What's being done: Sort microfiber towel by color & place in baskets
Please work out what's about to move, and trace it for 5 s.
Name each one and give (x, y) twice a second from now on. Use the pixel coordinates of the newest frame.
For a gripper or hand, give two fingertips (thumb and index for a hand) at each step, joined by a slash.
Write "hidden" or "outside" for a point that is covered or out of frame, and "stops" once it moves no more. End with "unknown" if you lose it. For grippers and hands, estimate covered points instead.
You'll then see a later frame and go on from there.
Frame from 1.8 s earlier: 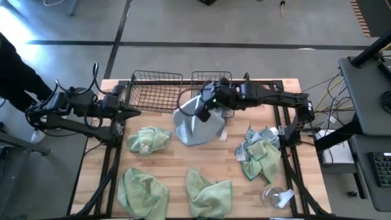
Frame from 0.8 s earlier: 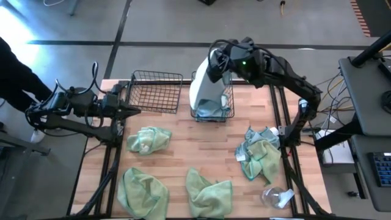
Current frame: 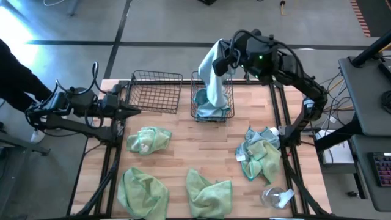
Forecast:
light blue towel: (215, 73) (214, 87) (211, 96) (209, 100) stops
robot's left gripper: (141, 112)/(141, 112) (141, 112)/(141, 112) (141, 113)/(141, 113) (141, 114)/(141, 114) (141, 114)/(141, 114) (140, 115)/(140, 115) (141, 114)/(141, 114) (143, 113)/(143, 113) (144, 114)/(144, 114) (149, 114)/(149, 114) (153, 116)/(153, 116)
robot's right gripper: (221, 41)/(221, 41) (219, 60)/(219, 60) (212, 86)/(212, 86) (211, 95)/(211, 95) (212, 92)/(214, 89) (212, 96)/(216, 92) (220, 105)/(223, 102) (236, 137)/(239, 135) (258, 147)/(261, 145) (271, 145)/(274, 143) (262, 152)/(265, 150)

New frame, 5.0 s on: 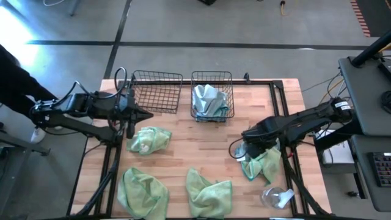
green towel: (261, 160) (261, 160) (261, 160) (261, 160) (252, 152) (232, 129) (210, 113) (185, 91) (171, 70) (168, 64) (168, 68)
robot's left gripper: (153, 116)/(153, 116) (153, 116)/(153, 116) (153, 116)/(153, 116) (153, 115)/(153, 115) (153, 115)/(153, 115) (149, 114)/(149, 114) (147, 111)/(147, 111) stops
robot's right gripper: (262, 152)/(265, 150) (259, 153)/(264, 150) (256, 153)/(259, 151) (256, 152)/(256, 152) (236, 133)/(236, 133) (222, 102)/(222, 102) (199, 83)/(199, 83) (175, 63)/(175, 62) (166, 40)/(166, 40) (162, 31)/(162, 31) (168, 27)/(168, 27)

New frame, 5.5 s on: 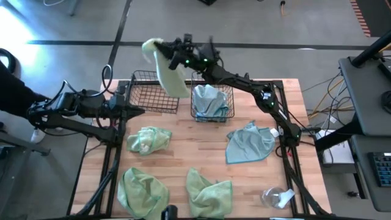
green towel: (168, 71) (166, 85) (164, 96) stops
robot's left gripper: (145, 112)/(145, 112) (145, 112)/(145, 112) (145, 112)/(145, 112) (145, 112)/(145, 112) (145, 112)/(145, 112) (145, 113)/(145, 113) (145, 113)/(145, 113) (142, 112)/(142, 112) (135, 111)/(135, 111) (128, 109)/(128, 109) (126, 105)/(126, 105)
robot's right gripper: (156, 42)/(156, 42) (155, 77)/(155, 77) (161, 87)/(161, 87) (162, 90)/(164, 88) (171, 96)/(174, 94) (203, 123)/(205, 120) (205, 130)/(208, 126) (209, 148)/(213, 145) (215, 159)/(218, 157) (245, 150)/(248, 148) (264, 138)/(267, 135)

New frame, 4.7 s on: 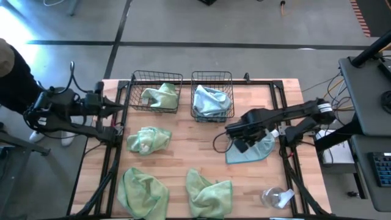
blue towel with white tag: (250, 144) (250, 144) (250, 144) (249, 144) (247, 145) (234, 135) (219, 106) (209, 75) (211, 86) (212, 95) (213, 94)
robot's left gripper: (126, 108)/(126, 108) (127, 101)/(127, 101) (132, 100)/(132, 100) stops
robot's right gripper: (253, 142)/(256, 140) (264, 137)/(267, 134) (254, 135)/(259, 130) (250, 136)/(255, 132) (248, 133)/(249, 133) (234, 125)/(234, 125) (224, 88)/(224, 88) (218, 66)/(218, 66) (214, 80)/(214, 80) (217, 87)/(219, 85) (218, 74)/(221, 71)

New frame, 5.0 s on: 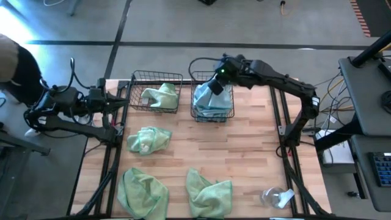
green towel: (208, 196) (208, 196) (208, 196) (208, 196) (208, 196) (208, 196) (208, 195) (208, 195) (205, 191) (193, 172) (180, 154)
human hand: outside outside (66, 82)/(64, 89) (40, 101)/(35, 109) (34, 103)/(29, 109) outside outside outside outside outside outside
robot's left gripper: (131, 102)/(131, 102) (131, 103)/(131, 103) (131, 110)/(131, 110) (131, 124)/(131, 124) stops
robot's right gripper: (218, 74)/(221, 71) (210, 99)/(212, 96) (211, 141)/(214, 139) (214, 169)/(217, 165) (219, 187)/(222, 184) (219, 201)/(222, 197) (212, 203)/(214, 199) (210, 202)/(212, 197) (210, 199)/(211, 198) (204, 189)/(204, 189) (176, 146)/(176, 146)

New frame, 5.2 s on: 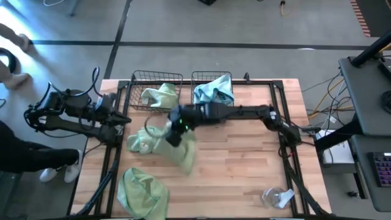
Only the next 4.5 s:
green towel: (175, 146) (150, 103) (155, 92) (158, 86) (163, 71) (159, 81) (156, 88) (156, 87) (161, 91) (163, 96)
robot's left gripper: (132, 121)/(132, 121) (135, 116)/(135, 116) (137, 109)/(137, 109) (140, 99)/(140, 99) (140, 99)/(140, 99) (140, 99)/(140, 99) stops
robot's right gripper: (170, 128)/(170, 128) (152, 89)/(152, 89) (151, 65)/(151, 65) (156, 57)/(156, 57) (157, 50)/(157, 50) (152, 65)/(152, 65) (153, 62)/(153, 62) (154, 61)/(154, 60) (154, 61)/(155, 59) (155, 78)/(155, 76)

